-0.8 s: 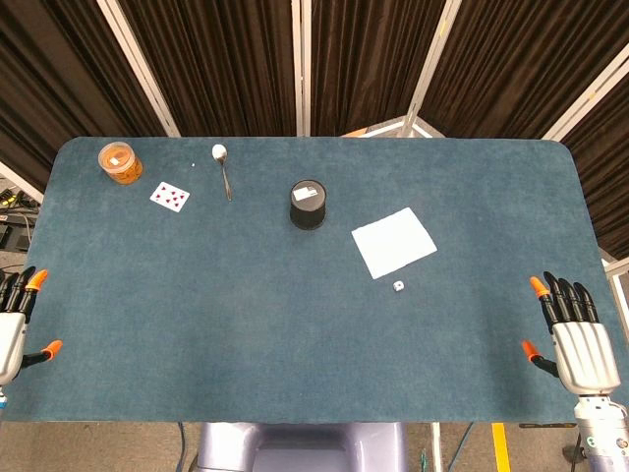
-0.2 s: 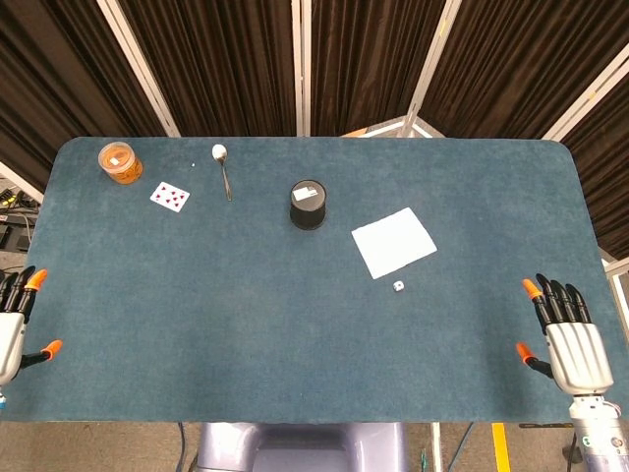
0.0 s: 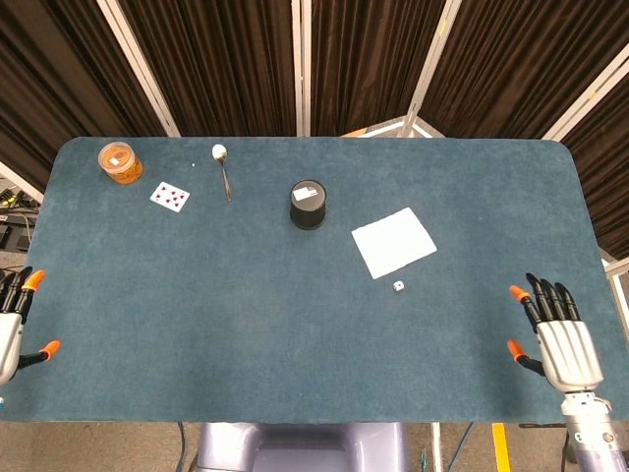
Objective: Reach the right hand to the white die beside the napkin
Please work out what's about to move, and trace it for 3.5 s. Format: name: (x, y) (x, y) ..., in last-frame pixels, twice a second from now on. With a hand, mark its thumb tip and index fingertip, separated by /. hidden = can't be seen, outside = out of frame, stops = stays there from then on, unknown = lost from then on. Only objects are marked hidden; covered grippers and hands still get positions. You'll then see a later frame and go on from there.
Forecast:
small white die: (398, 286) (398, 286) (398, 286) (398, 287) (397, 285) (399, 278) (332, 309) (332, 310)
left robot hand: (58, 342)/(42, 271) (56, 340)/(39, 270) (53, 338)/(35, 267) (53, 336)/(35, 265) (56, 336)/(39, 265) (59, 339)/(41, 267) (65, 342)/(49, 271) (69, 344)/(56, 274)
right robot hand: (509, 342)/(512, 287) (457, 316)/(456, 278) (417, 298)/(414, 274) (403, 294)/(400, 279) (398, 289)/(396, 279) (409, 283)/(406, 272) (469, 317)/(465, 284) (504, 336)/(506, 283)

